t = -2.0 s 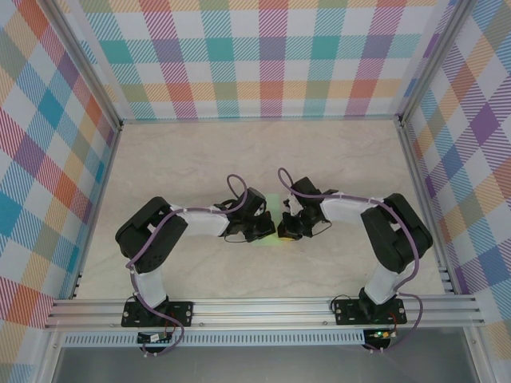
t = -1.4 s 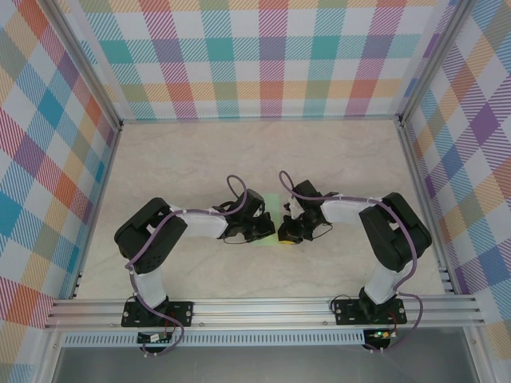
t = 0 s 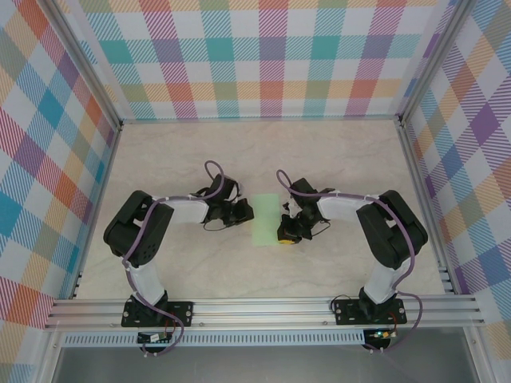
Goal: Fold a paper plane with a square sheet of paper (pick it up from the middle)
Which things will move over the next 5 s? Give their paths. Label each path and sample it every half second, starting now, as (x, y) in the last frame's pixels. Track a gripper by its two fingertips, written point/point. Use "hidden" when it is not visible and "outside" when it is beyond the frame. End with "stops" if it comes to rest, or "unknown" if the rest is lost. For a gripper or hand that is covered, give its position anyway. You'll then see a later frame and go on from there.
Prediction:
robot's left gripper: (251, 217)/(252, 216) (240, 208)/(247, 204) (247, 221)/(255, 216) (252, 225)/(259, 220) (257, 227)/(265, 223) (259, 226)/(266, 221) (262, 222)/(269, 218) (260, 225)/(267, 221) stops
robot's right gripper: (281, 241)/(282, 242) (274, 214)/(284, 217) (273, 215)/(282, 217) (274, 218)/(278, 219) (277, 217)/(280, 217) (281, 219)/(284, 220) (281, 219)/(283, 219) (278, 214)/(283, 216) (274, 217)/(281, 219) (271, 219)/(279, 222) (278, 220)/(279, 221)

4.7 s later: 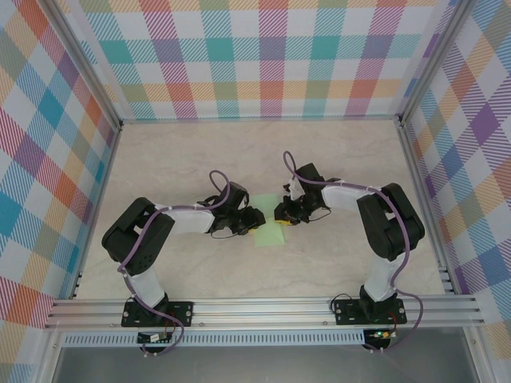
light green sheet of paper: (267, 220) (267, 220) (267, 219) (267, 219) (267, 219) (268, 219) (268, 219) (243, 201) (220, 190) (220, 196) (232, 204)
robot's left gripper: (258, 227)/(264, 223) (258, 226)/(265, 222) (258, 226)/(265, 222) (263, 221)/(270, 217) (262, 219)/(271, 214) (263, 220)/(271, 216) (267, 219)/(268, 218) (253, 199)/(253, 199) (221, 188)/(221, 188) (238, 205)/(239, 206) (246, 212)/(255, 216)
robot's right gripper: (274, 220)/(277, 221) (278, 220)/(279, 221) (280, 221)/(281, 222) (280, 219)/(281, 220) (280, 219)/(281, 220) (280, 220)/(281, 220) (279, 209)/(292, 214) (294, 194)/(319, 201) (305, 193)/(331, 202) (318, 194)/(344, 207) (321, 196)/(346, 209)

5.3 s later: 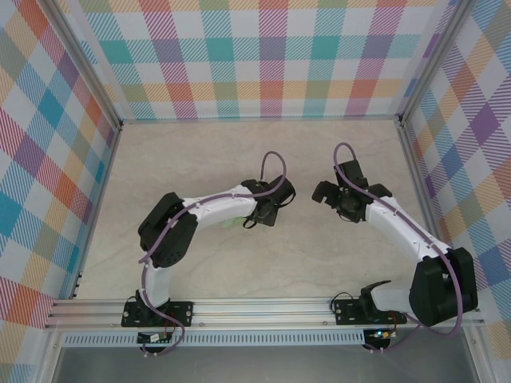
light green sheet of paper: (239, 209) (244, 211) (245, 211) (246, 211) (251, 214) (256, 218) (260, 221) stops
robot's left gripper: (252, 212)/(267, 217) (227, 200)/(251, 197) (179, 225)/(204, 210) (179, 226)/(203, 210) (185, 226)/(209, 212) (222, 216)/(234, 210) (252, 211)/(258, 209) (251, 215)/(255, 213) stops
robot's right gripper: (320, 196)/(345, 209) (289, 192)/(307, 199) (232, 203)/(240, 204) (227, 215)/(234, 215) (241, 231)/(249, 228) (257, 217)/(270, 219) (268, 228)/(281, 234) (265, 227)/(277, 234) (262, 237)/(274, 244) (259, 239)/(270, 245) (264, 238)/(270, 242)

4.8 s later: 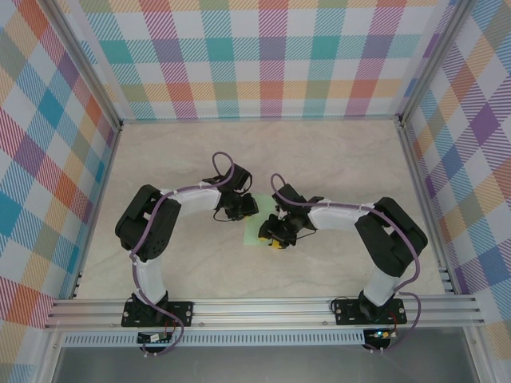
robot's right gripper: (261, 239)/(269, 244) (270, 240)/(271, 240) (272, 242)/(272, 242) (263, 232)/(264, 233) (257, 228)/(258, 229) (256, 229)/(257, 230) stops

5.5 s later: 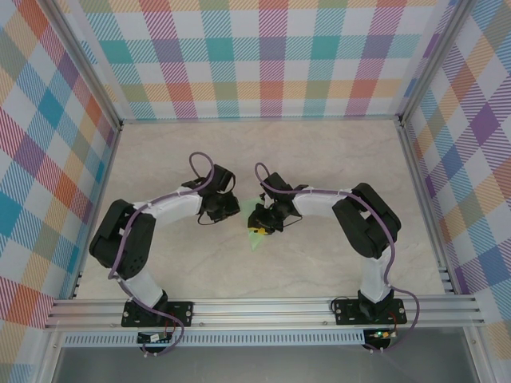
robot's left gripper: (232, 213)/(235, 211) (228, 216)/(232, 214) (241, 217)/(243, 215) (249, 224)/(250, 224) (249, 224)/(249, 224) (249, 226)/(249, 226) (248, 227)/(248, 227) (248, 227)/(248, 227) (247, 227)/(247, 227) (244, 226)/(250, 223) (249, 238)/(254, 236)
robot's right gripper: (250, 229)/(255, 231) (247, 228)/(255, 231) (254, 231)/(254, 231) (254, 231)/(254, 231) (254, 231)/(254, 231) (254, 231)/(254, 231) (254, 230)/(254, 230) (260, 232)/(260, 232) stops

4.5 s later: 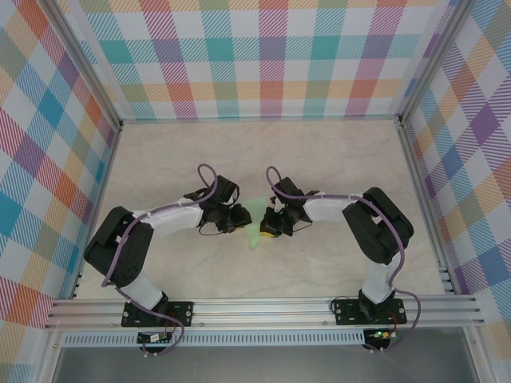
robot's left gripper: (244, 226)/(250, 223) (249, 238)/(254, 236) (247, 241)/(251, 240) (249, 232)/(251, 232) (253, 231)/(253, 230) (252, 231)/(252, 231) (252, 231)/(252, 231) (251, 230)/(251, 230) (250, 230)/(250, 230) stops
robot's right gripper: (262, 233)/(262, 233) (262, 233)/(262, 233) (262, 233)/(262, 233) (262, 233)/(262, 233) (261, 233)/(261, 233) (260, 236)/(260, 236) (253, 239)/(253, 239) stops

